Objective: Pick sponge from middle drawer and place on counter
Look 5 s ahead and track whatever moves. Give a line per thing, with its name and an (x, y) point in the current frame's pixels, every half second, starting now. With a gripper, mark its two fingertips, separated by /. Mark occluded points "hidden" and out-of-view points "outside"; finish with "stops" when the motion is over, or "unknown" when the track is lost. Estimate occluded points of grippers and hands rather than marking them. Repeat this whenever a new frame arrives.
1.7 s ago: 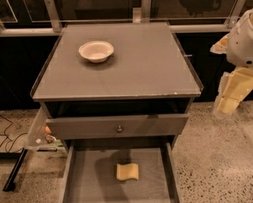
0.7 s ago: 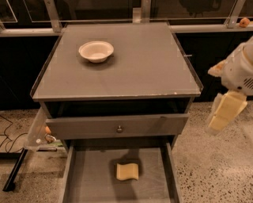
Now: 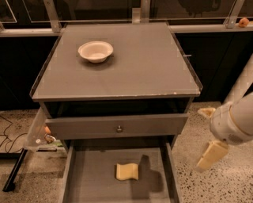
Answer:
robot gripper: (198, 111)/(198, 170) (192, 120)/(191, 177) (185, 129)/(184, 183) (176, 138)/(173, 189) (161, 146)/(157, 193) (156, 151)/(153, 195) (149, 152)/(147, 195) (142, 151)/(140, 193) (138, 151)/(137, 191) (136, 151)/(135, 191) (135, 153)/(134, 191)

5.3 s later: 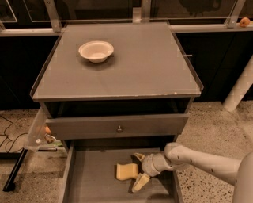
yellow sponge: (127, 172) (127, 172) (127, 173) (127, 173) (128, 174) (132, 170) (142, 165) (152, 157) (157, 152) (161, 146) (168, 137)
robot gripper: (134, 154)/(133, 191) (131, 159)/(130, 185) (129, 163)/(129, 180) (129, 164)/(129, 179) (130, 164)/(130, 179) (135, 161)/(134, 176) (145, 156)/(143, 171) (156, 147)/(154, 164) (160, 141)/(158, 159) (165, 136)/(163, 155) (172, 125)/(170, 146)

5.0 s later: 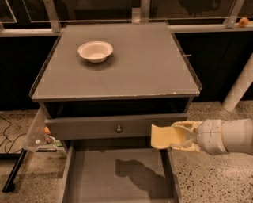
yellow sponge: (168, 137) (176, 114) (176, 84) (170, 74) (171, 75) (160, 59) (151, 46) (148, 47) (150, 50) (150, 54) (150, 61)
robot gripper: (172, 125)/(170, 146) (180, 100)/(178, 124) (180, 69)/(179, 94) (174, 59)/(173, 84) (175, 59)/(173, 85) (164, 45)/(163, 69) (155, 33)/(153, 54) (153, 35)/(149, 54) (155, 40)/(151, 57) (156, 46)/(151, 60) (156, 54)/(150, 67)

